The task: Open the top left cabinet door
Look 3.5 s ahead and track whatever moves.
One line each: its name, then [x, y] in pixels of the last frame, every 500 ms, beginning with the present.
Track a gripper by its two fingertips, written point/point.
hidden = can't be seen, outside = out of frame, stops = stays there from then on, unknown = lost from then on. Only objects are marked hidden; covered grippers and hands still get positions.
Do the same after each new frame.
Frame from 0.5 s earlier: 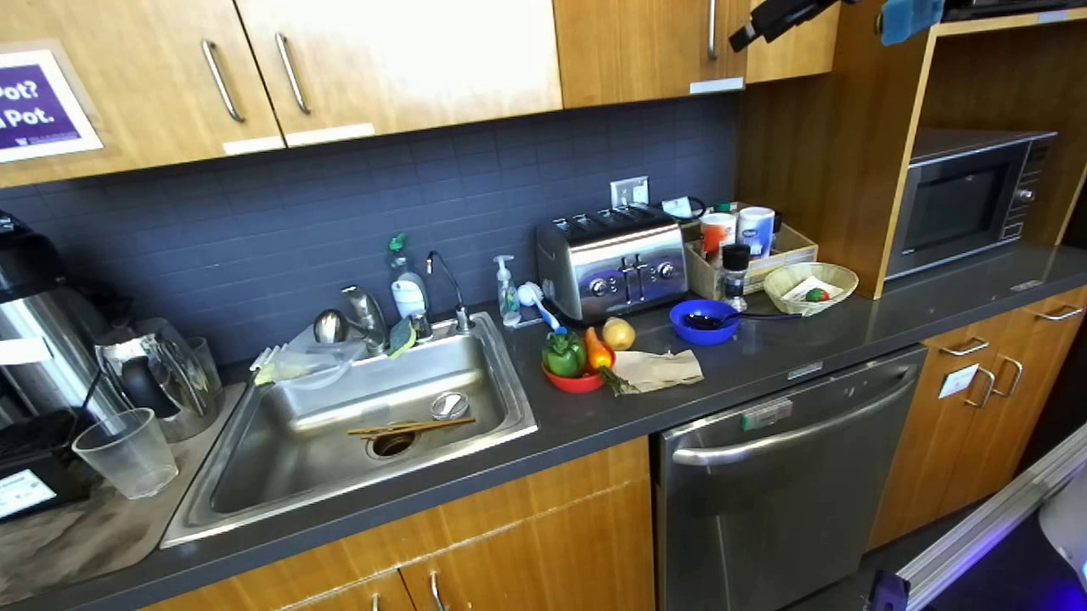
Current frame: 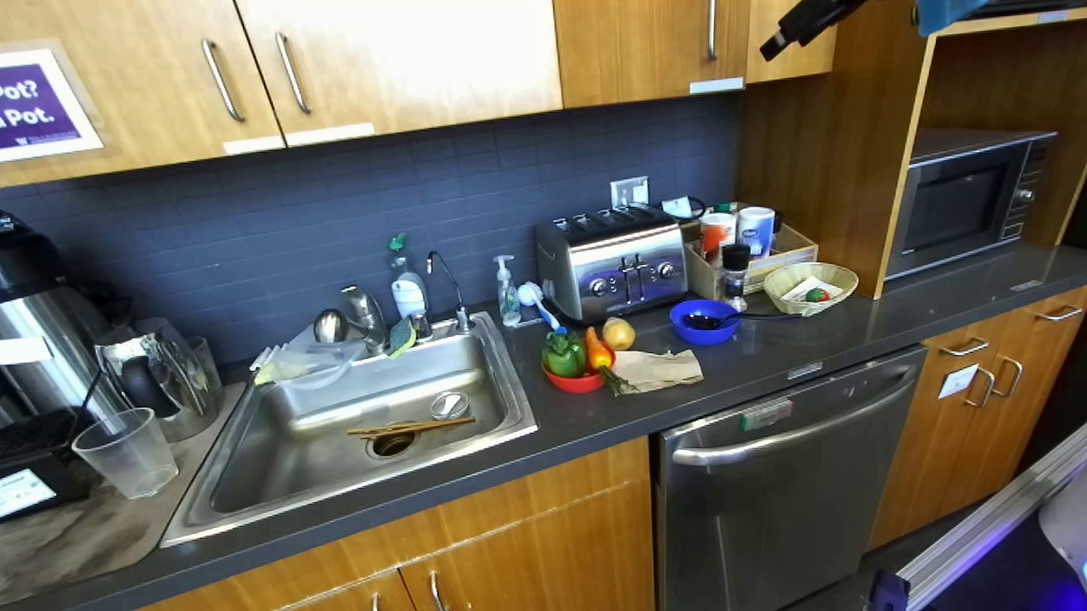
gripper: [797, 42]/[765, 56] [827, 69]/[791, 91] [844, 97]/[805, 122] [846, 128]/[804, 150] [838, 149]/[793, 167] [832, 163]/[786, 178] stops

